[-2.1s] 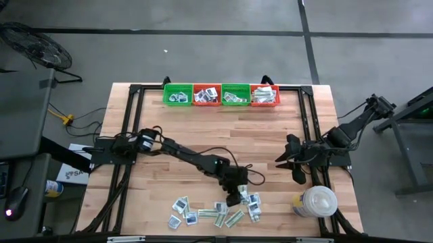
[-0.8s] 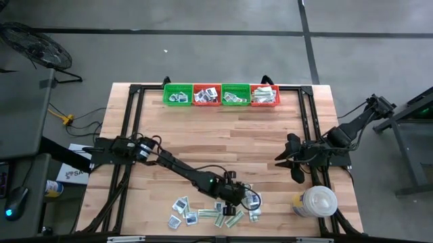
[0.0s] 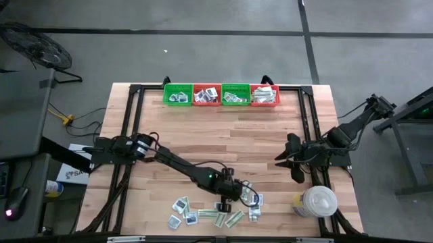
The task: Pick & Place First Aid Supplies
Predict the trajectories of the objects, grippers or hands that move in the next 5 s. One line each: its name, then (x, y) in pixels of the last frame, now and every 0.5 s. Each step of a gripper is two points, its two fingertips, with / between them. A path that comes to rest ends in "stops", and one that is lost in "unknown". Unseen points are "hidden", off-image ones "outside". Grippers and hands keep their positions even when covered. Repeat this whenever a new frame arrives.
white square wipe packet: (243, 195) hidden hidden hidden hidden (212, 92) (213, 92) (213, 92) hidden (213, 92) (213, 92)
robot's left gripper: (233, 192)/(233, 192) (227, 185)/(227, 185) (210, 147)/(210, 147) (205, 113)/(205, 113) (201, 95)/(201, 95) (203, 90)/(203, 90) (201, 93)/(201, 93) (201, 90)/(200, 94) (206, 89)/(204, 94) (204, 110)/(202, 116) (202, 126)/(201, 133)
robot's right gripper: (275, 165)/(275, 160) (275, 164)/(274, 159) (273, 160)/(273, 156) (271, 149)/(272, 145) (268, 137)/(270, 134) (269, 128)/(271, 125) (268, 127)/(271, 124) (268, 127)/(270, 124) (267, 132)/(270, 129) (266, 141)/(268, 138) (256, 155)/(256, 152)

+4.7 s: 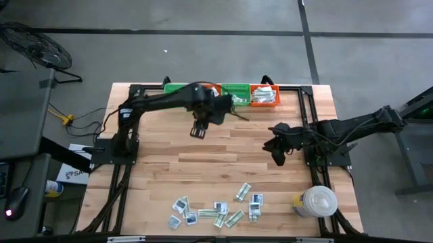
long wrapped bandage: (244, 192) (244, 192) (244, 192) (244, 192) (244, 192) (244, 192) hidden hidden (260, 139) (265, 106) (262, 94)
robot's left gripper: (204, 117)/(203, 123) (200, 138)/(200, 145) (187, 161)/(187, 169) (177, 177)/(178, 185) (176, 178)/(176, 186) (175, 179)/(175, 187) (174, 180)/(174, 187) (175, 179)/(175, 187) (182, 167)/(182, 175) (214, 143)/(214, 151) (237, 116)/(236, 124)
robot's right gripper: (263, 148)/(264, 145) (253, 164)/(253, 161) (253, 184)/(254, 179) (247, 190)/(250, 182) (245, 189)/(248, 181) (248, 185)/(251, 179) (250, 182)/(250, 182) (252, 172)/(252, 172) (264, 136)/(264, 136) (272, 102)/(272, 102) (271, 89)/(272, 89)

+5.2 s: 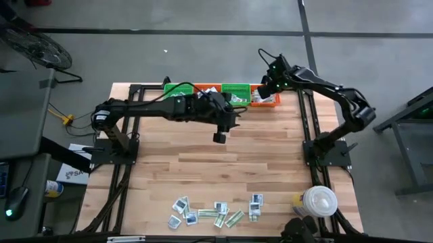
robot's left gripper: (240, 117)/(239, 124) (225, 114)/(224, 121) (207, 113)/(207, 120) (200, 111)/(200, 118) (200, 112)/(200, 119) (201, 111)/(200, 118) (201, 108)/(200, 115) (200, 105)/(201, 112) (200, 108)/(201, 114) (203, 121)/(204, 128) (200, 139)/(199, 146)
robot's right gripper: (268, 89)/(268, 89) (266, 89)/(266, 89) (266, 90)/(266, 90) (266, 94)/(266, 94) (265, 92)/(267, 92) (263, 90)/(270, 90) (262, 83)/(269, 82) (259, 76)/(265, 74) (258, 82)/(261, 77) (256, 115)/(258, 109) (260, 154)/(260, 147)

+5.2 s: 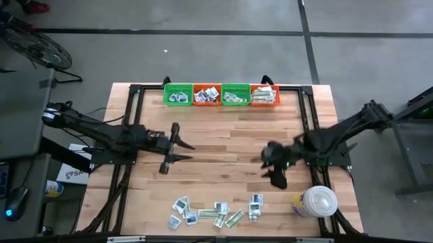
blue and white square packet: (257, 199) hidden hidden hidden (254, 200) (250, 175) (235, 137) (226, 116) (226, 108) stops
robot's left gripper: (195, 149)/(193, 156) (182, 155)/(181, 163) (181, 156)/(180, 165) (181, 157)/(180, 165) (181, 157)/(180, 165) (182, 153)/(181, 161) (183, 130)/(185, 137) (200, 112)/(203, 118) (220, 102)/(223, 108) (222, 102)/(225, 107) (224, 104)/(224, 105)
robot's right gripper: (262, 174)/(261, 167) (260, 196)/(259, 188) (260, 201)/(259, 193) (261, 200)/(260, 192) (260, 196)/(260, 196) (256, 173)/(256, 173) (235, 135)/(235, 135) (228, 113)/(228, 113) (228, 107)/(228, 107) stops

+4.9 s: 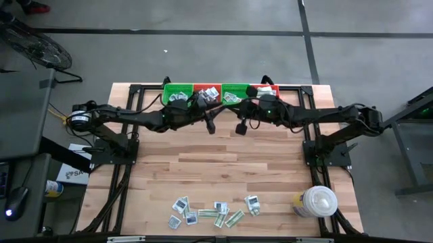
blue and white square packet: (224, 105) (224, 105) (216, 95) (200, 95) (184, 95) (179, 96) (180, 97) hidden (180, 97) stops
robot's left gripper: (223, 102)/(225, 106) (224, 104)/(224, 104) (216, 95)/(216, 95) (203, 91)/(203, 91) (183, 90)/(183, 90) (177, 94)/(177, 94) (176, 88)/(178, 90) (186, 87)/(188, 90) (201, 113)/(202, 117) (203, 143)/(203, 148) (200, 155)/(199, 160)
robot's right gripper: (226, 107)/(226, 107) (226, 107)/(226, 106) (235, 99)/(239, 91) (246, 92)/(252, 84) (252, 86)/(258, 80) (254, 83)/(261, 78) (252, 91)/(258, 86) (247, 114)/(250, 107) (253, 146)/(253, 138) (258, 174)/(256, 165) (257, 200)/(255, 191)

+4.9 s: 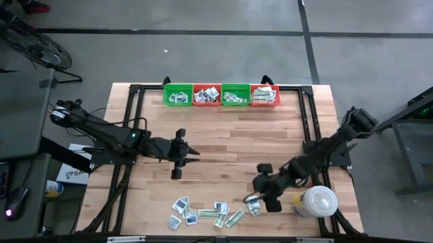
white square wipe packet: (253, 202) (253, 202) (253, 201) (252, 199) (252, 197) (246, 174) (237, 147) (232, 121) (232, 114) stops
robot's left gripper: (200, 154)/(200, 159) (199, 156)/(199, 161) (199, 156)/(199, 161) (199, 156)/(199, 161) (199, 157)/(199, 161) (200, 154)/(200, 159) (200, 142)/(201, 147) (212, 118)/(214, 125) (226, 110)/(228, 118) (234, 111)/(236, 117) (234, 114)/(234, 114)
robot's right gripper: (257, 198)/(255, 189) (257, 204)/(255, 195) (256, 202)/(256, 194) (258, 197)/(257, 196) (257, 194)/(257, 194) (253, 174)/(253, 174) (240, 147)/(240, 147) (233, 120)/(233, 120) (235, 111)/(235, 111) stops

